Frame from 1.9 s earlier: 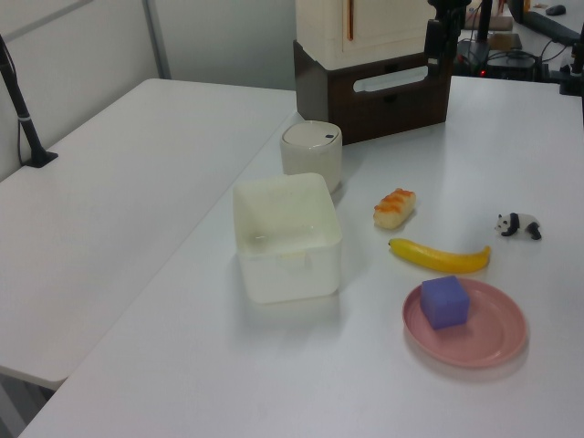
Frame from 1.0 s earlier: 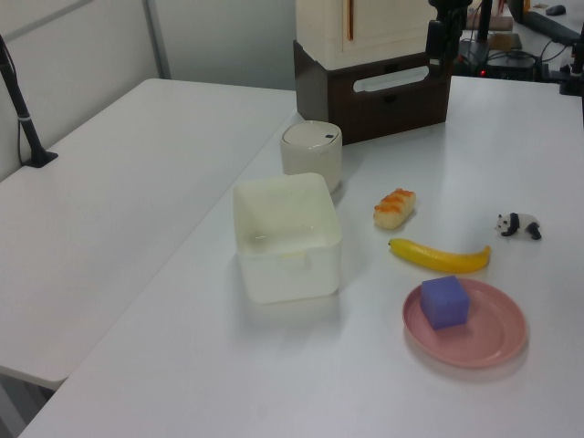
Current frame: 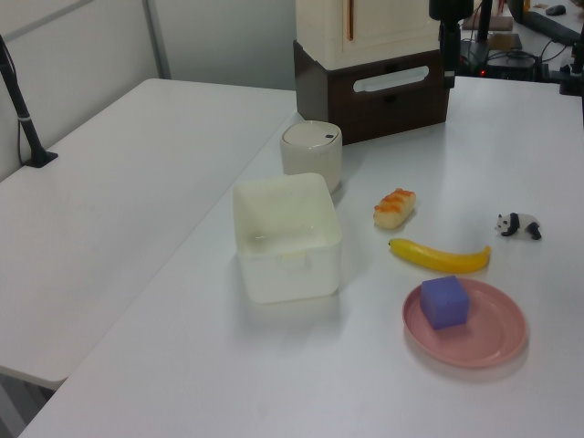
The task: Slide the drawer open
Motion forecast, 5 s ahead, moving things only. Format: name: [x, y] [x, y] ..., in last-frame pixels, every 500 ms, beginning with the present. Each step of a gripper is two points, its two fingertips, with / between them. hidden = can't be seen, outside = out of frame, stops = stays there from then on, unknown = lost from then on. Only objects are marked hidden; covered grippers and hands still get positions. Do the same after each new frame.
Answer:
gripper: [446, 67]/[448, 86] [434, 65]/[444, 84] [402, 83]/[419, 105] [394, 82]/[408, 106] [392, 79]/[406, 104] [392, 81]/[405, 106] [392, 82]/[407, 107] [390, 79]/[404, 104] [392, 79]/[404, 100] [392, 80]/[401, 94] [394, 84]/[397, 88]

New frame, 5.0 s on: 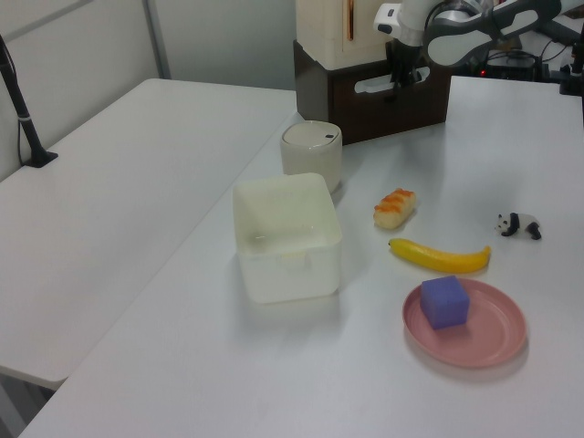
dark brown drawer with white handle: [391, 82] [391, 82] [391, 83] [394, 86] [397, 90] stops
gripper: [394, 84]/[397, 88] [394, 84]/[397, 88] [395, 84]/[397, 88] [400, 90]/[402, 94] [406, 97]/[408, 101] [407, 101]/[410, 109] [410, 92]/[423, 115] [418, 82]/[425, 105] [425, 75]/[419, 97] stops

